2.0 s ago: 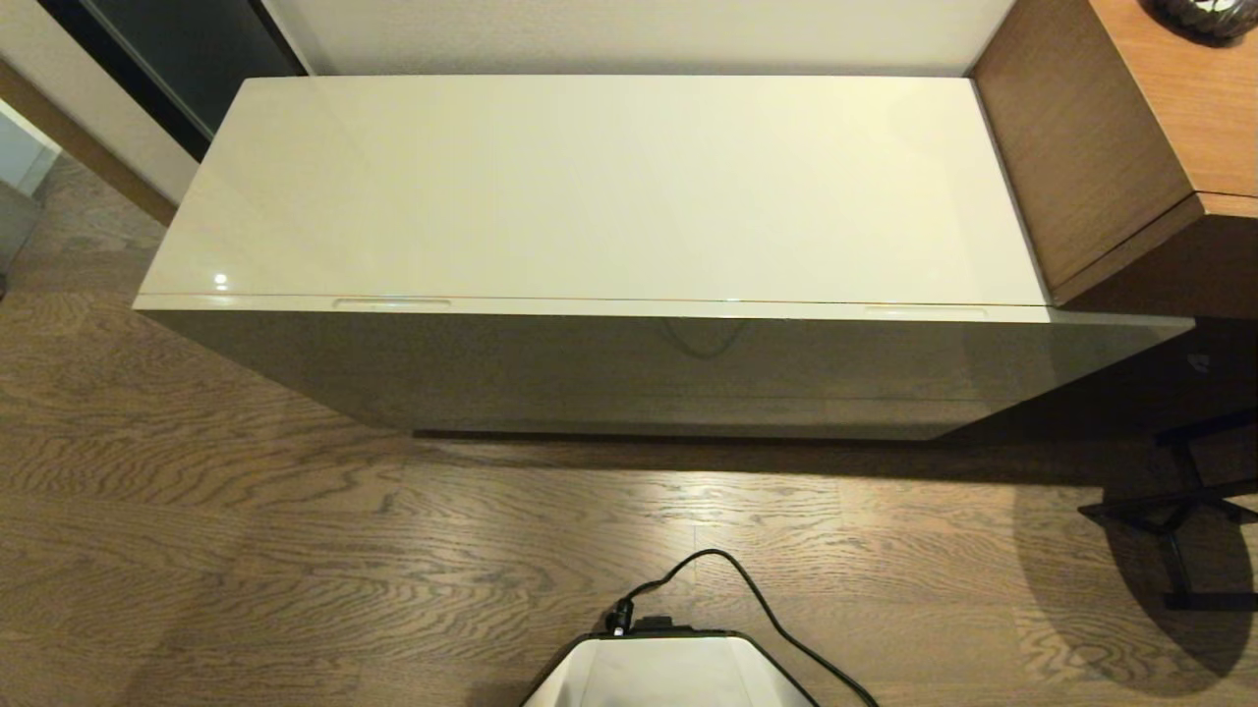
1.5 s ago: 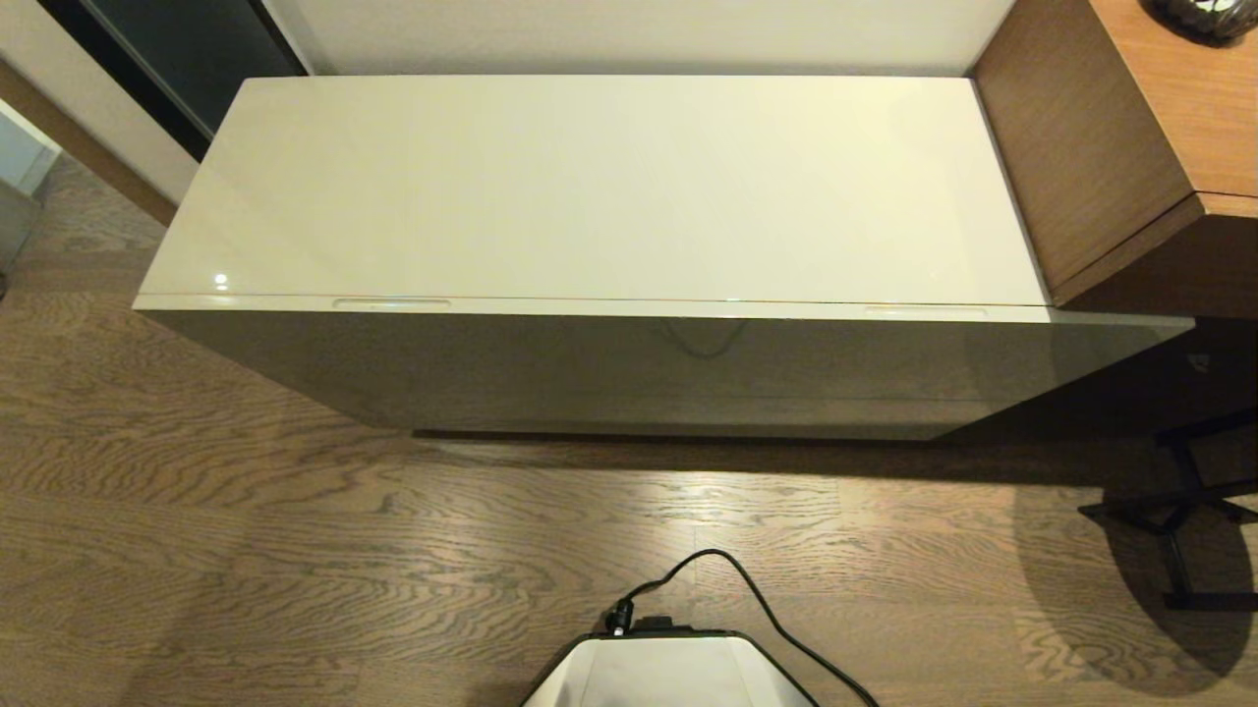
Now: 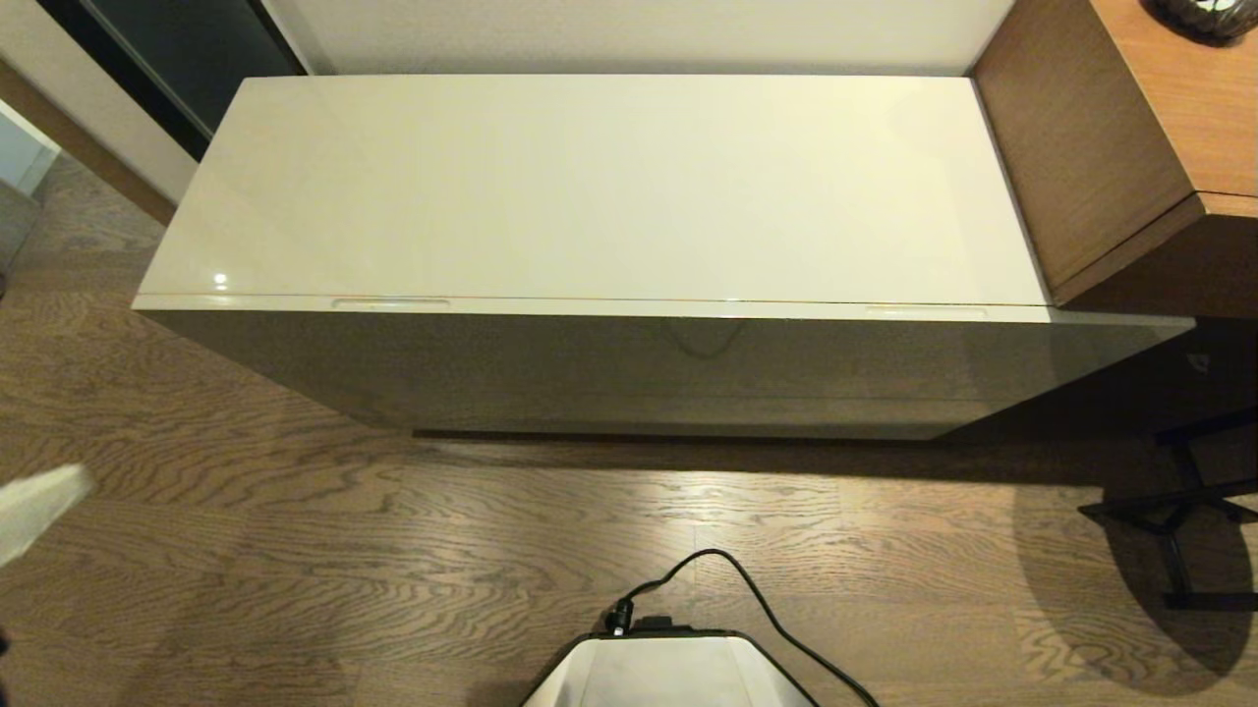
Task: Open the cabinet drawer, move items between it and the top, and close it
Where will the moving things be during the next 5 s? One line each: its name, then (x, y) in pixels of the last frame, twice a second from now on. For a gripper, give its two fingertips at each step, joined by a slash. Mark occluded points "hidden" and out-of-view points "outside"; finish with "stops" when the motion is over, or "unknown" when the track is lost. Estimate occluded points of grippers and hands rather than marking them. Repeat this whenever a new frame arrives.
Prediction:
glossy cream drawer: (664, 353) (664, 353) (664, 354) (664, 356) (664, 363) (664, 376) (664, 385) (663, 398) (661, 418) (659, 439) (655, 464)
white tissue pack: hidden hidden hidden hidden hidden hidden (471, 326) (468, 346) (463, 375) (458, 405) (454, 434)
robot's left gripper: (76, 482)/(82, 482) (342, 264)/(346, 263) (409, 273)/(413, 272) (400, 303)/(404, 302) (400, 366)/(404, 366) (378, 457)/(382, 457) (329, 474)/(334, 473) (359, 357)/(363, 356) (394, 396)/(398, 395) (359, 458)/(363, 456) (350, 472)/(354, 471)

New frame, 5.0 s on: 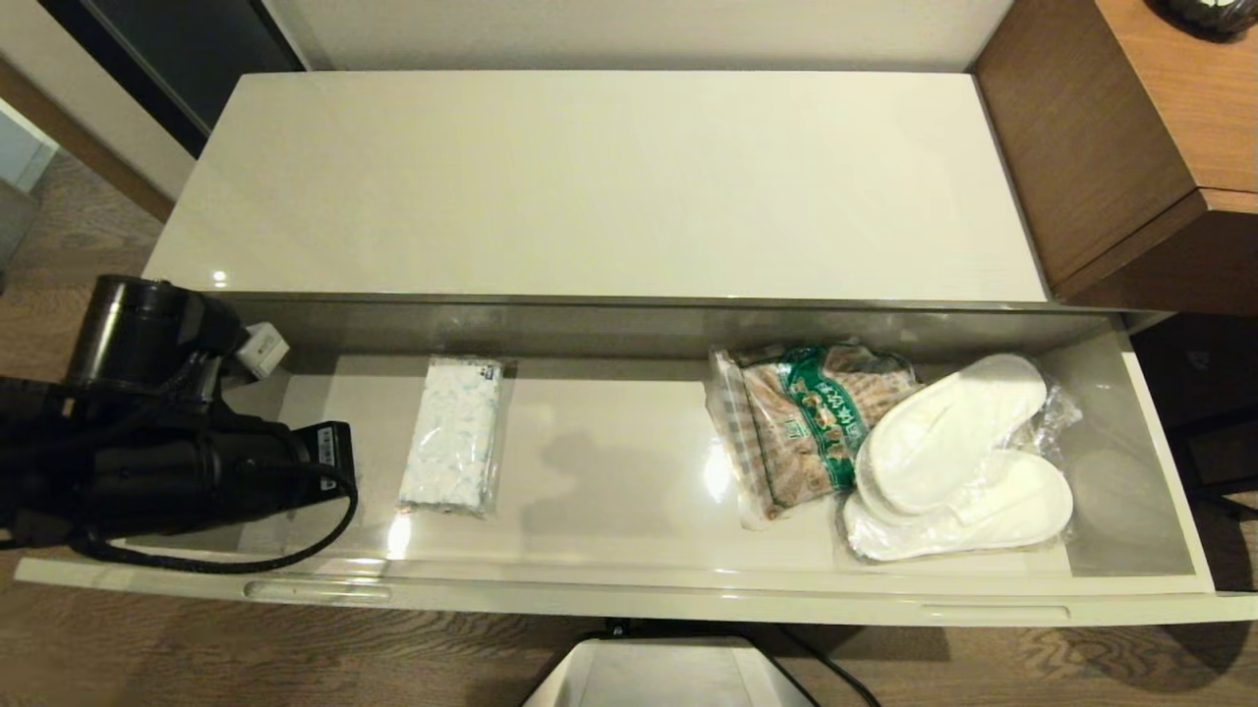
robot's left gripper: (350, 472)/(354, 471) (394, 433)/(398, 432) (413, 434)/(416, 432) (410, 463)/(414, 461) (402, 461)/(406, 460) (404, 455)/(408, 453) (374, 439)/(415, 428) (359, 440)/(433, 419) (363, 437)/(446, 419) (376, 431)/(462, 425) (385, 439)/(470, 433)

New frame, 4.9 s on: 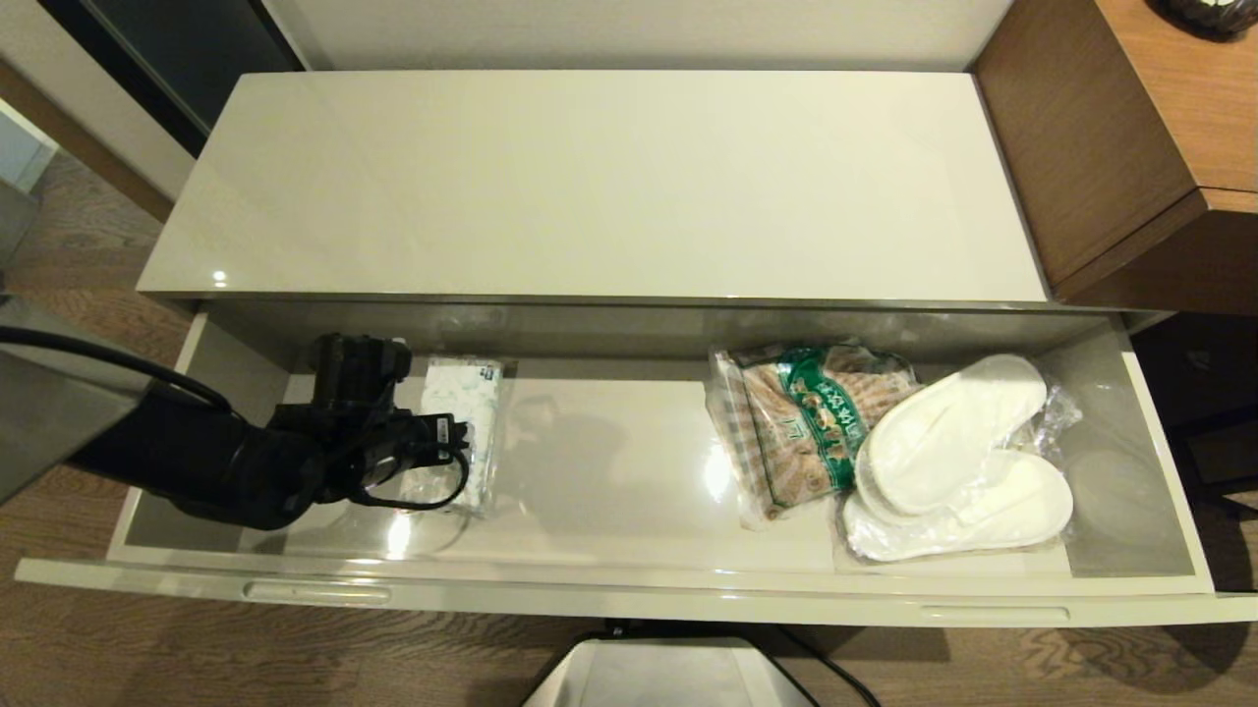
white tissue pack: (454, 434) (454, 434) (454, 434) (453, 438) (442, 432) (439, 423) (419, 410) (361, 405) (303, 399) (290, 301) (386, 366)
robot's left gripper: (384, 436)/(469, 430) (390, 438)/(473, 432) (394, 453)/(476, 448) (397, 464)/(476, 458) (400, 461)/(478, 456) (419, 434)/(456, 431) (406, 402)/(409, 402) (352, 419)/(355, 418) (283, 376)/(288, 375) (255, 233)/(260, 233) (249, 210)/(285, 205)

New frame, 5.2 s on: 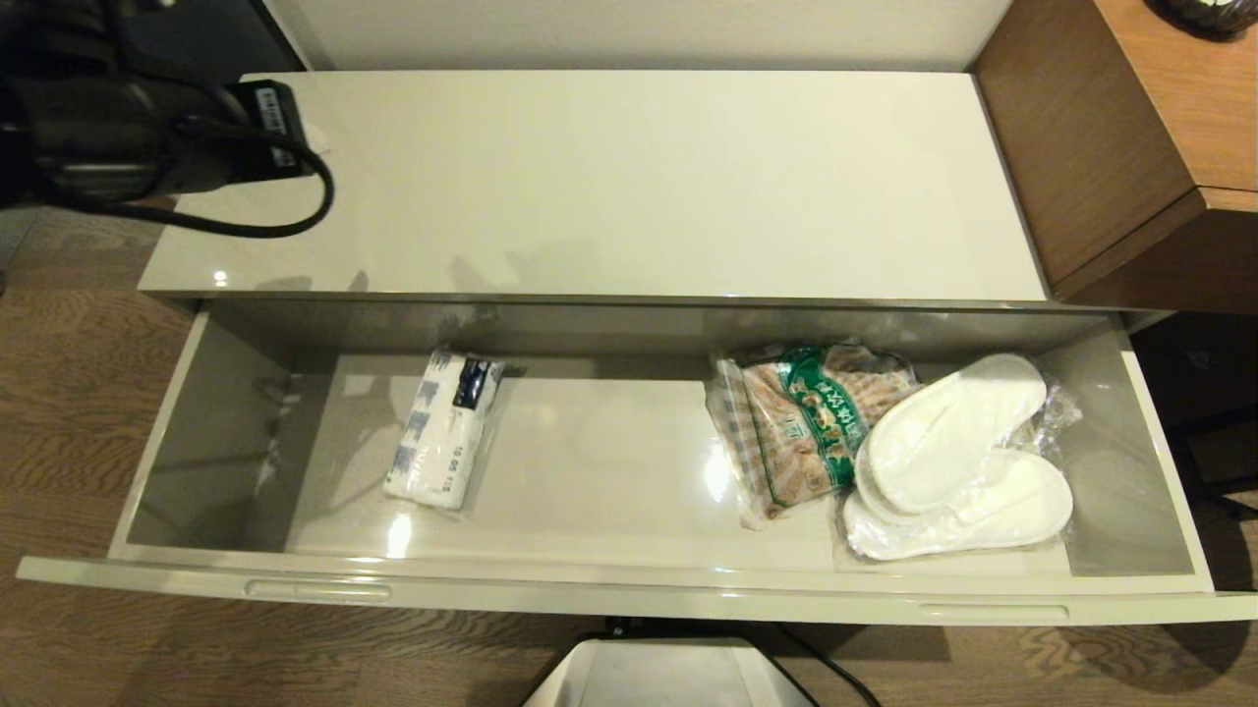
white tissue pack: (444, 430) (433, 461) stops
robot's left gripper: (252, 154)/(319, 147) (372, 206)/(449, 201) (357, 217)/(444, 214) (229, 153)/(346, 148) (204, 230)/(219, 230) (350, 403)/(354, 403) (367, 431)/(404, 426) (354, 437)/(428, 426) (354, 439)/(439, 426) (367, 433)/(453, 420) (386, 433)/(468, 424)

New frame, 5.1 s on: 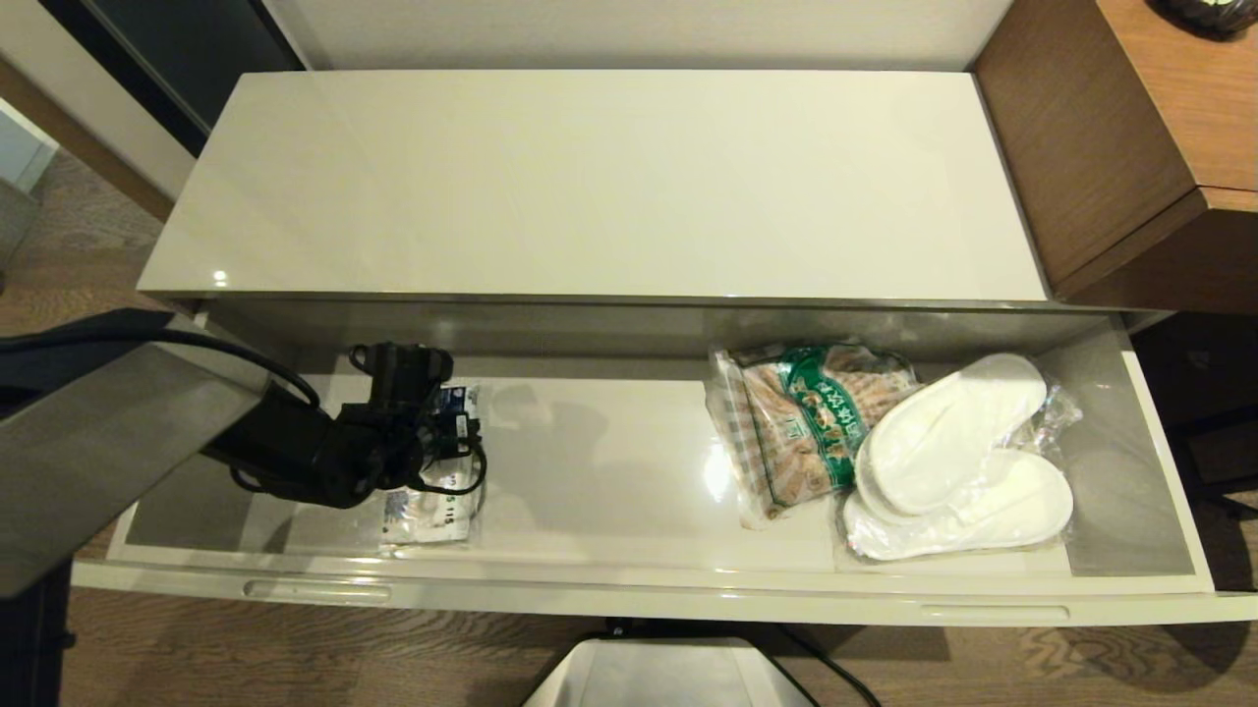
white tissue pack: (433, 464) (430, 464) (427, 464) (420, 462) (337, 440) (304, 346) (317, 230) (412, 184) (429, 207) (432, 208) (435, 191)
robot's left gripper: (390, 433)/(472, 424) (399, 440)/(477, 432) (410, 442)/(459, 437) (412, 426)/(431, 425) (356, 397)/(381, 396) (202, 341)/(238, 342) (320, 184)/(351, 181) (401, 147)/(426, 145) (422, 180)/(444, 179) (428, 181)/(451, 180) (427, 145)/(450, 146)

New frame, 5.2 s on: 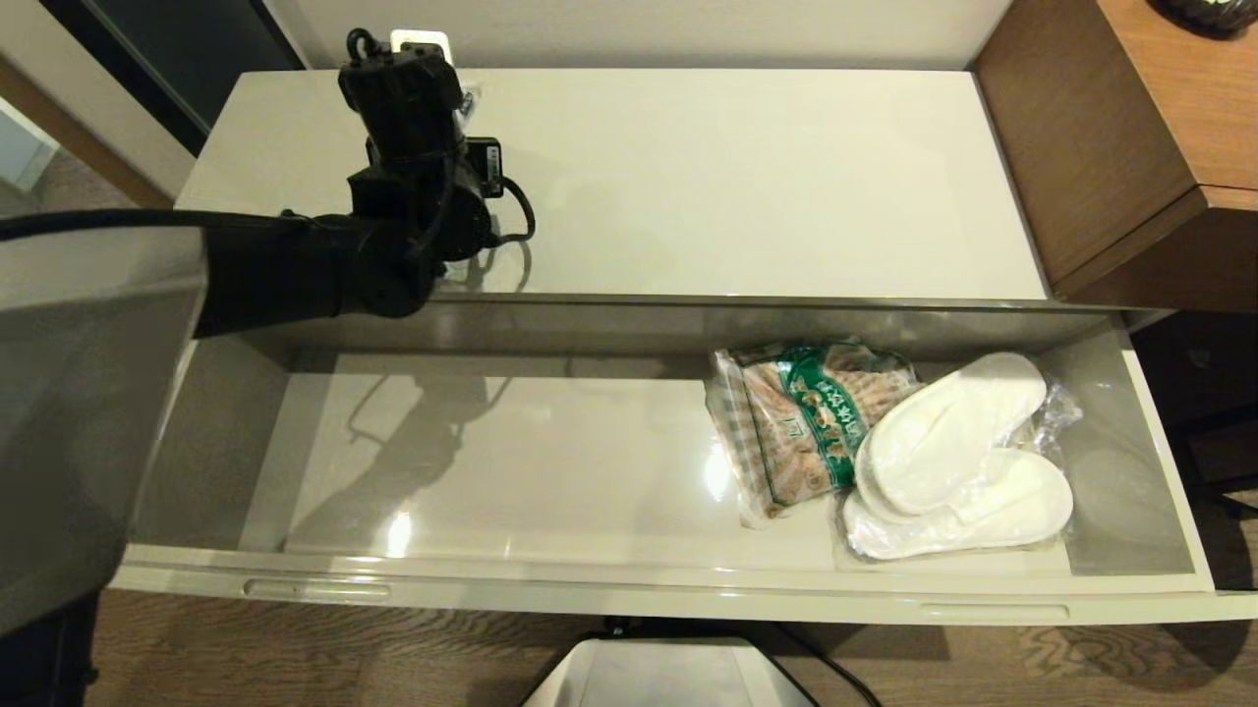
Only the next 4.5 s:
robot's left gripper: (423, 141)/(448, 141) (410, 146)/(482, 145) (379, 128)/(477, 126) (294, 221)/(354, 229) (134, 411)/(141, 412) (23, 570)/(31, 571) outside outside outside outside

